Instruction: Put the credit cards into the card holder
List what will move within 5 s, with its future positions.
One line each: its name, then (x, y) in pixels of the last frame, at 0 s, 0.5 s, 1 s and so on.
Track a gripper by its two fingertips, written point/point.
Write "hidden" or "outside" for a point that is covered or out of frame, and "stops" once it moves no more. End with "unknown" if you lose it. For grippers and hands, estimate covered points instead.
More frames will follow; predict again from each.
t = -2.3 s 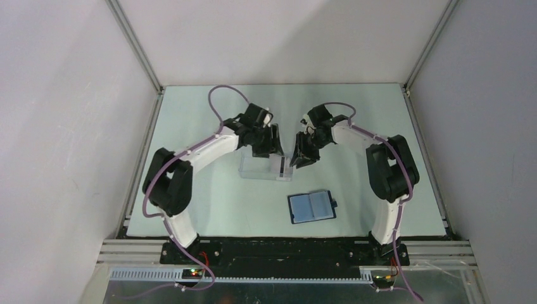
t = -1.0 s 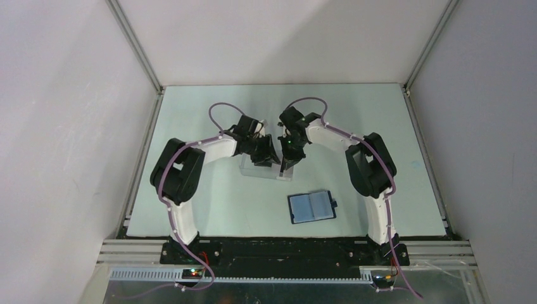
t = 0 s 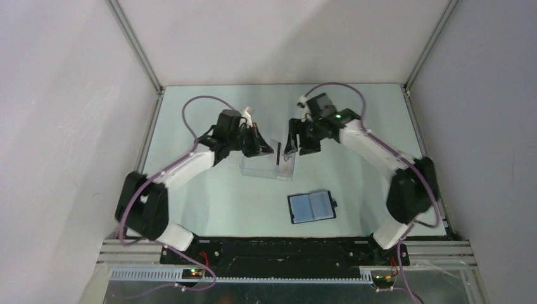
white card with black stripe: (275, 153) (284, 150) (291, 152) (295, 156) (311, 188) (315, 198) (315, 198) (313, 202) stops
robot's left gripper: (273, 151)/(273, 151) (282, 151)/(282, 151) (288, 151)/(288, 151) (284, 162)/(288, 158) (282, 195)/(288, 190) (287, 206)/(291, 203) stops
robot's right gripper: (286, 153)/(299, 153) (298, 152)/(303, 157) (295, 153)/(295, 154) (298, 157)/(298, 157) (315, 193)/(315, 193) (318, 200)/(318, 200) (317, 199)/(317, 199) (316, 204)/(316, 204) (314, 208)/(314, 208) (311, 207)/(311, 207) (316, 207)/(316, 207)

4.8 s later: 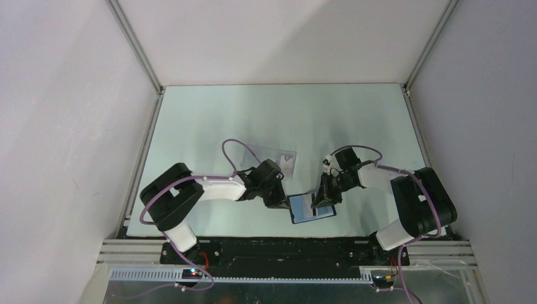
robot's left gripper: (289, 206)/(289, 206) (290, 205)/(290, 205) (291, 204)/(291, 204) (292, 203)/(292, 203) (292, 203)/(292, 203) (287, 206)/(287, 206) (283, 206)/(283, 206) (279, 204)/(279, 204) (275, 203)/(284, 199) (282, 205)/(291, 200) (287, 204)/(295, 199)
robot's right gripper: (313, 207)/(313, 207) (317, 208)/(317, 208) (315, 209)/(315, 209) (313, 212)/(314, 212) (305, 211)/(316, 214) (290, 212)/(306, 215) (283, 209)/(300, 214) (287, 209)/(306, 211) (294, 208)/(310, 207) (306, 208)/(315, 208) (308, 209)/(313, 209)

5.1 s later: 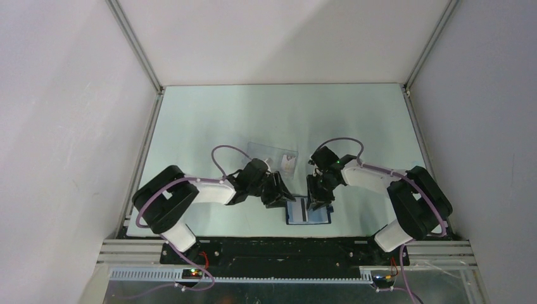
blue card holder: (308, 210) (315, 210) (318, 208) (320, 208) (320, 208) (319, 208) (314, 208) (308, 207) (305, 206) (303, 204) (302, 203)
robot's left gripper: (287, 204)/(295, 200) (301, 202)/(309, 199) (316, 200)/(323, 196) (318, 207)/(326, 204) (320, 207)/(322, 206) (320, 206)/(320, 206) (315, 206)/(315, 206) (307, 207)/(307, 207) stops
robot's right gripper: (308, 209)/(313, 209) (306, 209)/(313, 210) (322, 201)/(334, 203) (332, 204)/(340, 209) (332, 206)/(337, 211) (331, 203)/(337, 210) (322, 210)/(325, 213) (315, 203)/(318, 205) (309, 196)/(312, 199) (301, 189)/(303, 192) (298, 181)/(298, 184)

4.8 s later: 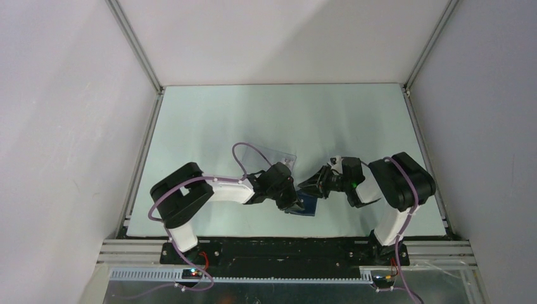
blue card holder: (302, 203) (302, 203) (301, 204) (300, 203) (300, 198) (298, 192) (303, 189) (305, 189) (303, 193) stops
robot's left gripper: (303, 208)/(303, 208) (304, 208)/(304, 208) (286, 214)/(293, 213) (282, 214)/(289, 211) (287, 213)/(287, 213) (290, 213)/(290, 213) (290, 213)/(290, 213) (297, 204)/(302, 203) (283, 204)/(293, 201) (281, 204)/(291, 201) (279, 202)/(289, 199)
robot's right gripper: (298, 185)/(299, 188) (301, 176)/(302, 179) (305, 188)/(307, 191) (300, 191)/(303, 194) (294, 186)/(295, 189) (294, 172)/(295, 176) (308, 168)/(307, 171) (312, 168)/(312, 172) (313, 180)/(313, 183) (308, 199)/(309, 202) (294, 216)/(296, 218)

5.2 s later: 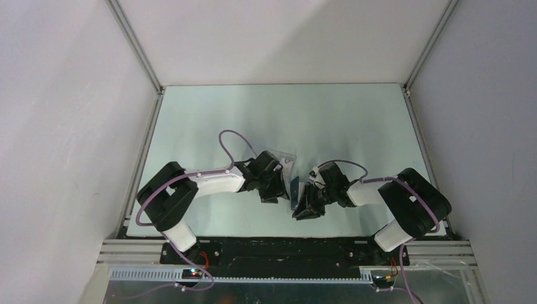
robot's left gripper: (278, 201)/(288, 198) (282, 194)/(293, 191) (287, 193)/(297, 191) (289, 193)/(296, 192) (291, 193)/(296, 192) (290, 193)/(296, 192) (293, 193)/(295, 193) (293, 193)/(295, 193) (293, 193)/(295, 193) (297, 196)/(299, 195) (284, 202)/(296, 201)
robot's right gripper: (293, 215)/(296, 217) (315, 188)/(323, 191) (315, 193)/(323, 196) (311, 183)/(317, 187) (309, 185)/(310, 186) (310, 189)/(313, 191) (308, 195)/(310, 196) (305, 204)/(310, 206) (306, 207)/(315, 210) (315, 199)/(322, 203) (312, 189)/(313, 189)

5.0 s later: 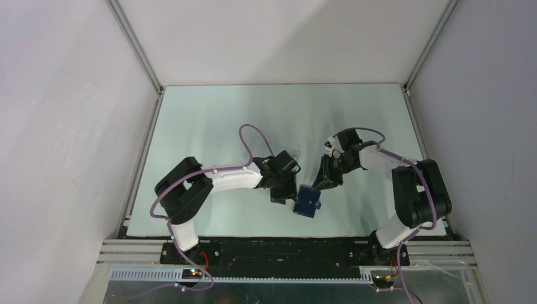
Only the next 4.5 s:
robot's left gripper: (286, 202)/(297, 200) (294, 199)/(305, 198) (309, 199)/(315, 199) (312, 204)/(316, 203) (315, 201)/(315, 201) (311, 200)/(311, 200) (310, 198)/(310, 198) stops
robot's right gripper: (313, 188)/(314, 189) (311, 194)/(312, 195) (309, 192)/(309, 193) (309, 192)/(310, 192) (311, 192)/(311, 193) (313, 191)/(315, 192) (315, 190)/(317, 191) (314, 192)/(315, 193) (313, 198)/(314, 198) (313, 200)/(313, 200)

